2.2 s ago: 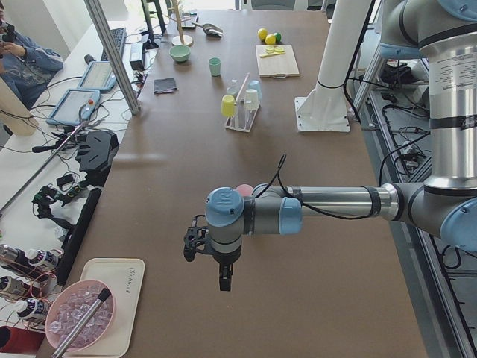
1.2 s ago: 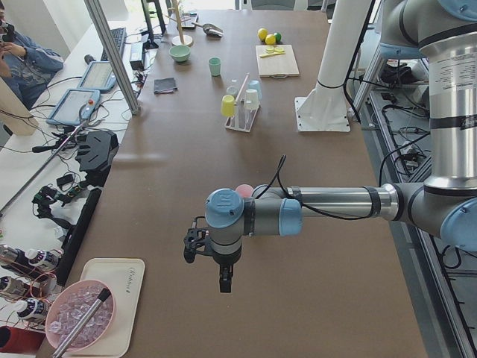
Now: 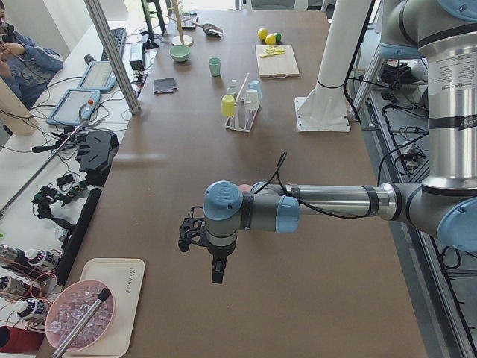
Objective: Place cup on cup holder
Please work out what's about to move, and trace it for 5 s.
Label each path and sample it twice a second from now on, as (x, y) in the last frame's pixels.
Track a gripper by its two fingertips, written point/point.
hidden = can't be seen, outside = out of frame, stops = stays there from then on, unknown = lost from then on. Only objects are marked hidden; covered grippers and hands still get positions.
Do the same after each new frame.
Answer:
robot's left gripper: (218, 278)/(222, 249) (218, 272)/(223, 244) (206, 241)/(215, 217) (206, 215)/(212, 194) (215, 202)/(219, 182) (223, 193)/(227, 176) (219, 189)/(228, 174) (216, 186)/(231, 172) (218, 188)/(233, 175) (221, 196)/(236, 183) (224, 199)/(238, 186)
robot's right gripper: (244, 5)/outside (243, 5)/outside (243, 5)/outside (243, 5)/outside (243, 5)/outside (243, 5)/outside (241, 7)/(240, 2) (235, 16)/(233, 11) (226, 28)/(224, 22) (215, 31)/(212, 25) (212, 44)/(207, 37)

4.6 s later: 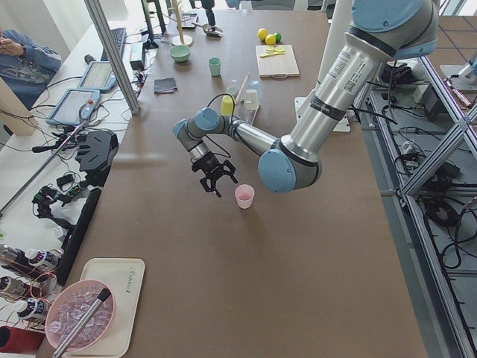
pink cup: (244, 196) (244, 196) (244, 196) (244, 196) (245, 196) (245, 196) (245, 196) (243, 192) (232, 173) (229, 148) (226, 118)
robot's left gripper: (222, 197)/(237, 184) (226, 199)/(240, 186) (232, 201)/(244, 186) (236, 201)/(248, 186) (238, 204)/(249, 189) (239, 205)/(250, 191) (242, 205)/(252, 193) (238, 200)/(248, 188) (223, 179)/(234, 170) (227, 157)/(238, 149) (220, 124)/(232, 117)
robot's right gripper: (213, 32)/(210, 26) (212, 47)/(206, 40) (209, 53)/(203, 47) (201, 60)/(197, 53) (200, 66)/(197, 58) (208, 68)/(205, 60) (209, 66)/(204, 59) (210, 67)/(205, 59) (210, 69)/(206, 61) (212, 71)/(207, 63) (215, 75)/(211, 67)

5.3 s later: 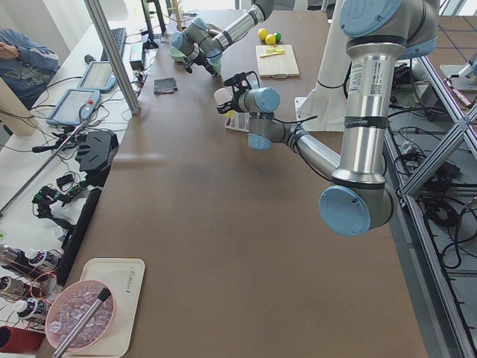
pink cup: (223, 97) (234, 97) (245, 98) (247, 94) (247, 91) (247, 91) (247, 93) (247, 100) (248, 109) stops
green cup: (215, 66) (215, 66) (216, 66) (214, 61) (210, 54) (204, 49) (198, 43) (197, 46) (197, 50) (199, 61) (207, 61)
robot's left gripper: (219, 108)/(232, 102) (225, 95)/(235, 88) (242, 105)/(251, 96) (244, 100)/(252, 91) (244, 98)/(252, 90) (244, 99)/(252, 91) (244, 100)/(251, 92) (244, 103)/(253, 93) (244, 102)/(254, 91) (237, 114)/(249, 104) (220, 143)/(233, 131)
robot's right gripper: (216, 75)/(211, 67) (217, 74)/(212, 66) (219, 72)/(213, 64) (219, 71)/(215, 65) (213, 61)/(210, 56) (204, 52)/(200, 48) (201, 48)/(196, 46) (198, 48)/(193, 47) (199, 54)/(193, 53) (201, 66)/(194, 65) (208, 64)/(200, 65)

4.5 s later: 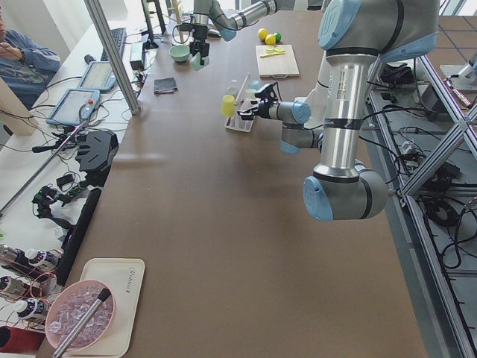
green cup: (199, 61) (206, 61) (214, 62) (220, 67) (227, 73) (232, 77) (233, 77) (234, 77) (235, 82) (235, 86) (235, 86)
robot's left gripper: (237, 113)/(250, 103) (220, 142)/(233, 130) (226, 185)/(231, 167) (234, 212)/(230, 194) (248, 230)/(234, 214) (255, 245)/(235, 228) (251, 267)/(241, 241) (240, 275)/(241, 245) (237, 277)/(239, 247) (238, 282)/(240, 252) (231, 279)/(235, 249)
robot's right gripper: (201, 66)/(194, 65) (208, 64)/(199, 65) (217, 63)/(206, 65) (224, 68)/(213, 69) (232, 77)/(220, 78) (235, 78)/(224, 80) (236, 80)/(225, 81) (238, 78)/(226, 79) (240, 77)/(226, 78) (237, 73)/(222, 75) (217, 71)/(203, 71)

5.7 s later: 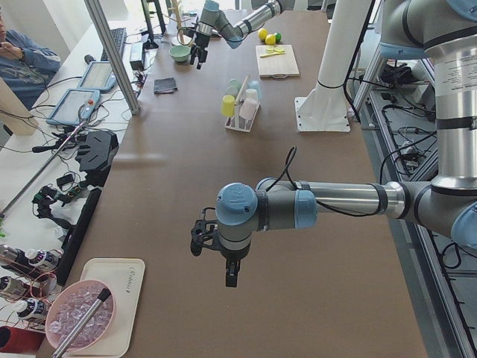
robot's right gripper: (197, 70)/(191, 66) (198, 59)/(196, 51) (219, 48)/(217, 39) (232, 28)/(230, 20) (238, 13)/(237, 7) (241, 9)/(241, 3) stops

